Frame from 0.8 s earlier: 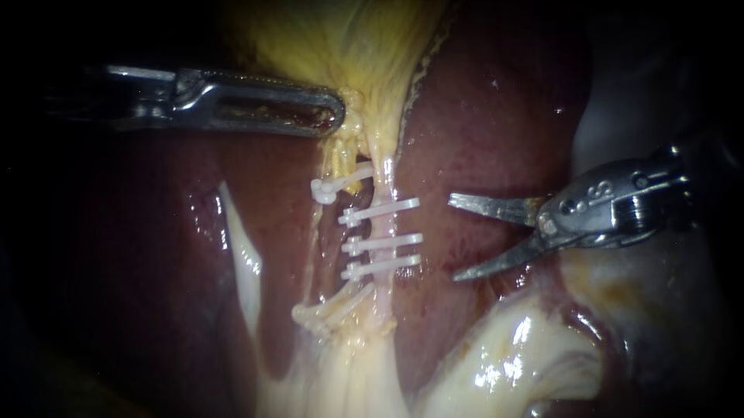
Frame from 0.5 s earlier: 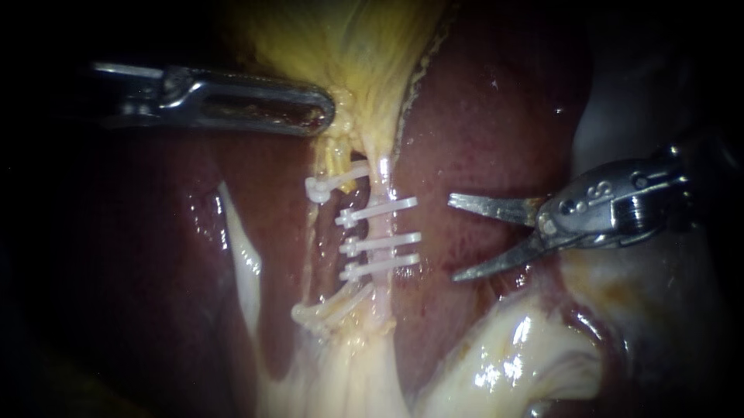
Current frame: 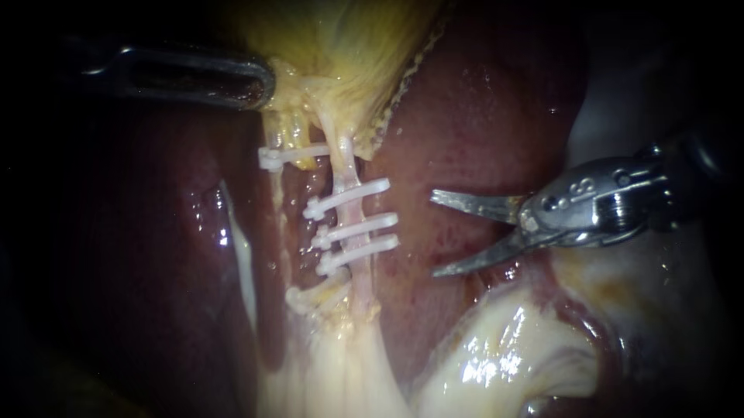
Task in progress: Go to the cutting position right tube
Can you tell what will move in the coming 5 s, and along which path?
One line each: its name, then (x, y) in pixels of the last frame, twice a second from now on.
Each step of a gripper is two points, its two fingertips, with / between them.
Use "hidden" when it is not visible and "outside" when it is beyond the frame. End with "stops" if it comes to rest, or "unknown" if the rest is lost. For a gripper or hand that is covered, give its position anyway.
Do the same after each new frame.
pink tube with three white clips: (353, 223) (353, 224) (353, 225) (353, 225) (350, 226) (335, 229) (314, 230) (303, 232) (295, 233) stops
right gripper: (431, 195)/(432, 274) (397, 188)/(390, 252) (375, 187)/(361, 240) (368, 196)/(350, 240) (352, 204)/(332, 239) (322, 209)/(301, 245) (292, 209)/(274, 237) (274, 214)/(266, 251) (260, 217)/(260, 261) (250, 217)/(255, 262) (231, 217)/(245, 263)

